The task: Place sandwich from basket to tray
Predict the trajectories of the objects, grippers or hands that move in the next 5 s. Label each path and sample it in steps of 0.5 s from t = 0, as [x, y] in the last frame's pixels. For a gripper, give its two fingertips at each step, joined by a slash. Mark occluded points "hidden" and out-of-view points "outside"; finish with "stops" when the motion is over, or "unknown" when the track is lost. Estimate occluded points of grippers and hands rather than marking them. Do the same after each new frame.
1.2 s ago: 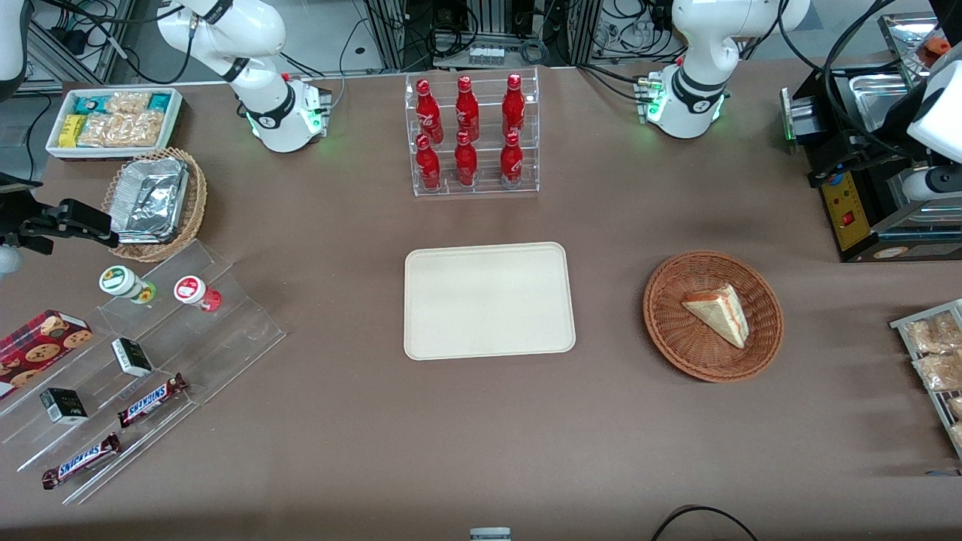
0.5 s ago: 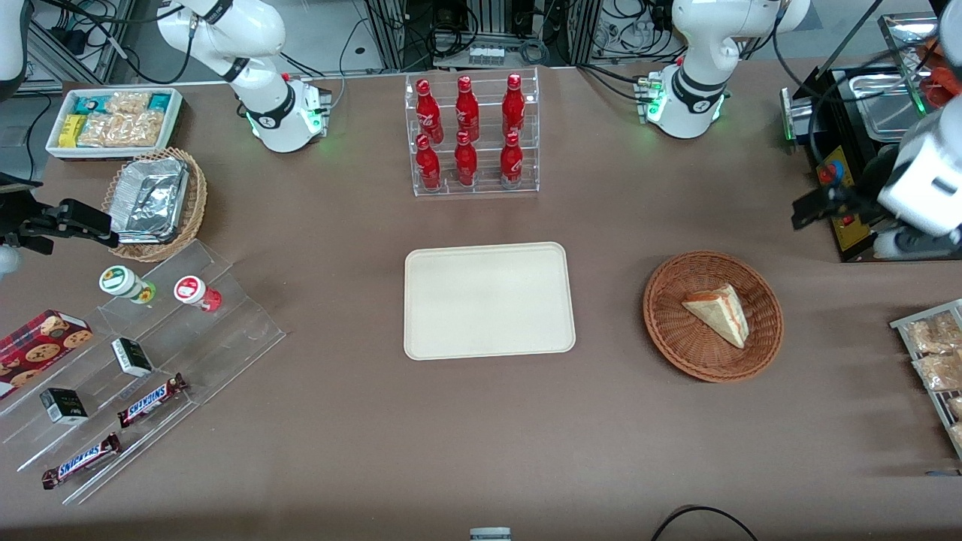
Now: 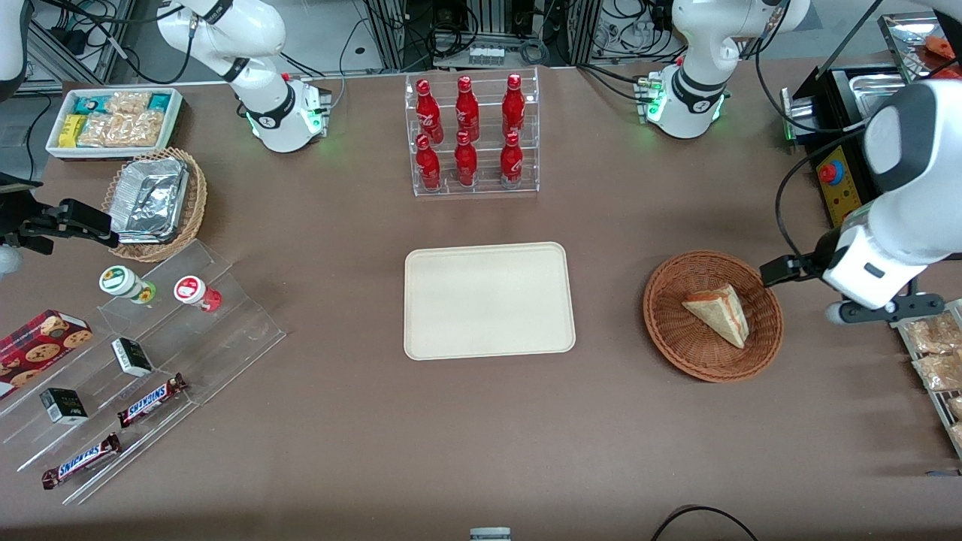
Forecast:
triangular sandwich: [720, 313] [720, 313] [720, 313] [720, 313] [720, 313] [720, 313] [721, 312] [710, 301] [651, 277] [559, 273] [509, 280]
gripper: [766, 283]/[820, 276] [741, 307]/[784, 291] [721, 307]/[756, 286] [719, 304]/[752, 282] [714, 314]/[744, 292] [710, 312]/[740, 290] [713, 307]/[725, 298] [726, 290]/[734, 285] [646, 248]/[654, 246] [548, 242]/[555, 241] [500, 256]/[507, 256]

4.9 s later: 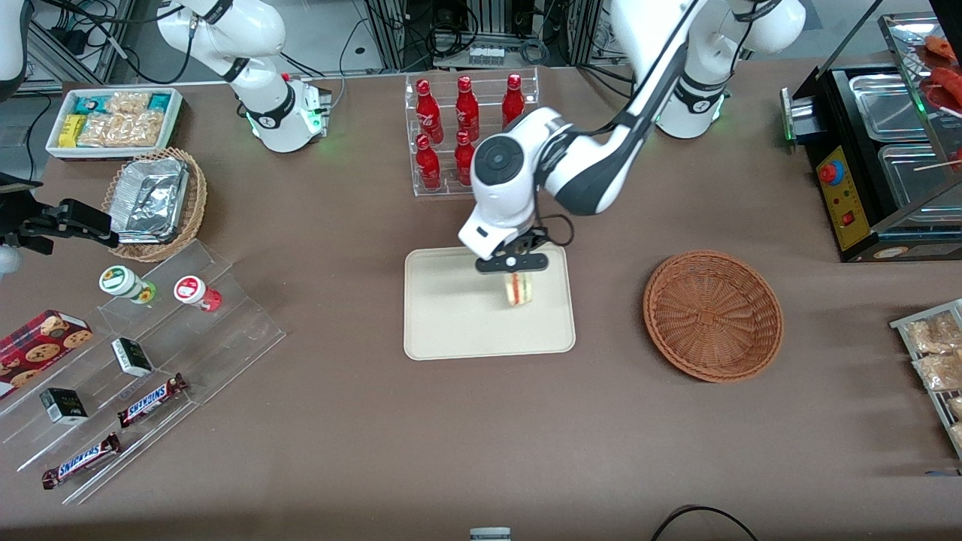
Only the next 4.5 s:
triangular sandwich: [517, 280] [491, 281] stops
gripper: [512, 254]/[518, 254] [486, 261]/[493, 261] [487, 264]/[493, 263] [487, 267]/[495, 267] [471, 269]/[506, 267] [515, 257]/[563, 245] [617, 221]/[673, 207] [734, 187]/[795, 178] [767, 180]/[828, 171] [774, 190]/[836, 185]

